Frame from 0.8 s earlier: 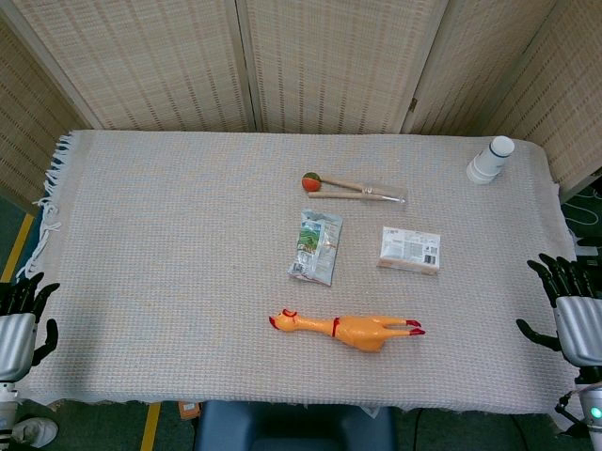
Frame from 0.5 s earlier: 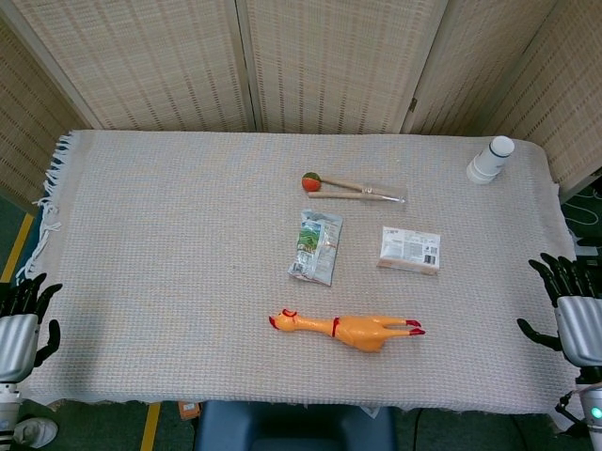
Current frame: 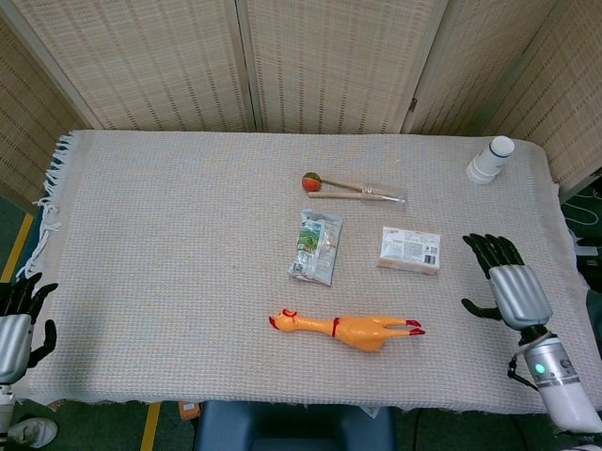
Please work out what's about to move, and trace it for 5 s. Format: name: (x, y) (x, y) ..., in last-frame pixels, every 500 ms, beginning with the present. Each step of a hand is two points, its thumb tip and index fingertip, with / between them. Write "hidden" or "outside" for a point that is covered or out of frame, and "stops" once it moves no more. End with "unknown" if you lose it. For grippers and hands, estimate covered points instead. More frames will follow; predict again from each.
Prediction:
peach and white tissue pack: (410, 251) (410, 251) (410, 251) (410, 251) (411, 251) (400, 247) (374, 243) (358, 251) (365, 259) (377, 260) (376, 257)
left robot hand: (50, 320)/(56, 285) (44, 321)/(51, 285) (41, 321)/(48, 285) (36, 320)/(43, 284) stops
right robot hand: (463, 301)/(464, 237) (412, 278)/(407, 220) (397, 269)/(391, 215) (395, 269)/(390, 217) (391, 268)/(385, 223) (382, 262)/(379, 223) (366, 255)/(368, 215) (360, 258)/(362, 219) (367, 271)/(369, 229) (383, 274)/(381, 230) (381, 276)/(383, 213)

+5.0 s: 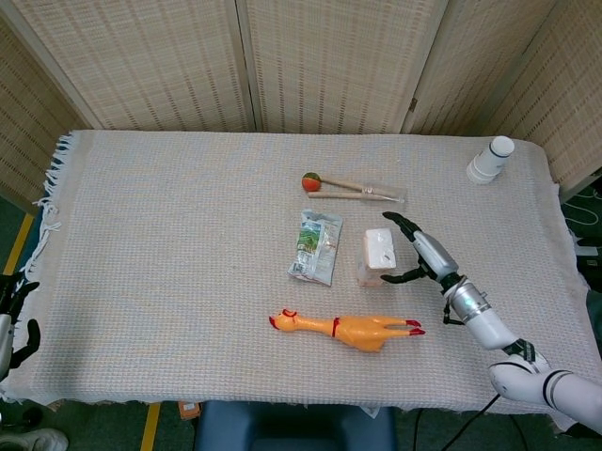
peach and white tissue pack: (376, 257) (376, 257) (376, 257) (376, 257) (373, 254) (361, 244) (363, 243) (372, 249) (381, 258) (390, 261) (395, 260)
left robot hand: (33, 319)/(39, 284) (26, 319)/(32, 282) (23, 319)/(29, 281) (22, 319)/(27, 281) (24, 319)/(29, 281) (26, 319)/(32, 282) (28, 319)/(34, 283) stops
right robot hand: (381, 276)/(383, 213) (391, 272)/(380, 208) (385, 279)/(370, 217) (382, 279)/(367, 221) (379, 271)/(368, 221) (369, 260)/(366, 215) (377, 259)/(379, 216) (391, 265)/(391, 225) (405, 274)/(400, 232) (415, 281)/(408, 232) (420, 286)/(415, 225)

